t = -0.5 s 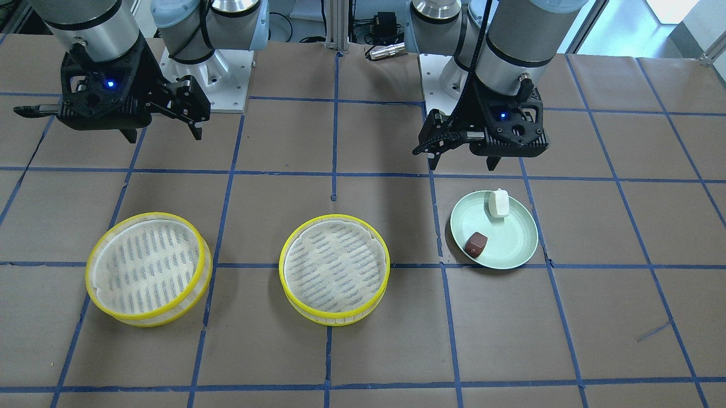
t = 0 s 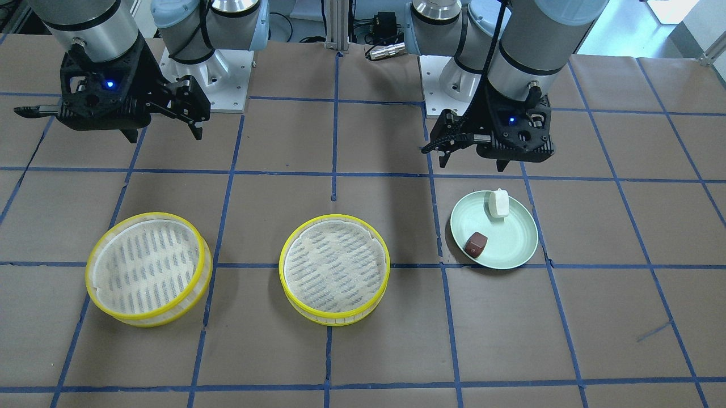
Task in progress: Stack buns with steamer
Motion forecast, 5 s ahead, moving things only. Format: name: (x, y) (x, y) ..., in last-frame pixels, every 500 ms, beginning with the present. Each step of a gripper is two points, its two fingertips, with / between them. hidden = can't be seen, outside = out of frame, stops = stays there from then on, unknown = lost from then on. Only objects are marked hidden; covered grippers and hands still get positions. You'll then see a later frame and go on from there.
yellow-rimmed steamer tray: (149, 269) (149, 269) (149, 269) (149, 269) (149, 269) (146, 269) (138, 269) (158, 267) (210, 265) (256, 261) (300, 258)
white bun: (499, 203) (499, 203) (499, 203) (496, 203) (482, 205) (450, 213) (383, 231) (342, 244) (333, 251) hidden hidden
robot's left gripper: (498, 169)/(446, 165) (530, 179)/(485, 175) (532, 201)/(494, 198) (514, 206)/(492, 204) (503, 209)/(501, 209) (436, 210)/(434, 211) (358, 233)/(354, 235) (369, 233)/(347, 245) (428, 238)/(393, 247) (501, 237)/(460, 234) (496, 238)/(462, 235)
robot's right gripper: (198, 137)/(139, 140) (168, 153)/(110, 155) (137, 207)/(83, 206) (116, 242)/(66, 242) (110, 255)/(65, 254) (108, 256)/(85, 256) (91, 259)/(87, 259) (80, 259)/(75, 259) (143, 248)/(138, 248) (242, 239)/(238, 238) (276, 237)/(272, 236)

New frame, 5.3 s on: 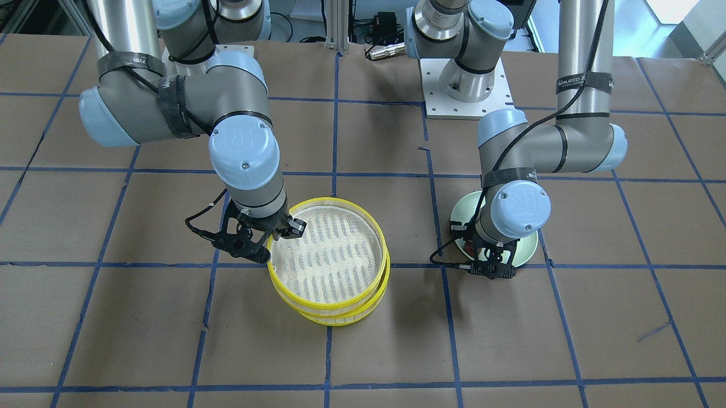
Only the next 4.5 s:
brown bun: hidden hidden (449, 227) (426, 227) (383, 228) (365, 246) (361, 275) (360, 283) stops
robot's left gripper: (487, 238)/(464, 236) (479, 236)/(476, 236) (469, 229)/(467, 229) (418, 212)/(416, 213) (370, 218)/(369, 220) (365, 222)/(364, 228) (373, 212)/(365, 241) (442, 227)/(412, 243) (490, 234)/(450, 238) (502, 173)/(450, 174)
robot's right gripper: (277, 234)/(273, 233) (284, 233)/(280, 232) (287, 233)/(283, 232) (287, 233)/(280, 231) (274, 238)/(239, 230) (198, 190)/(144, 184) (189, 136)/(127, 132) stops

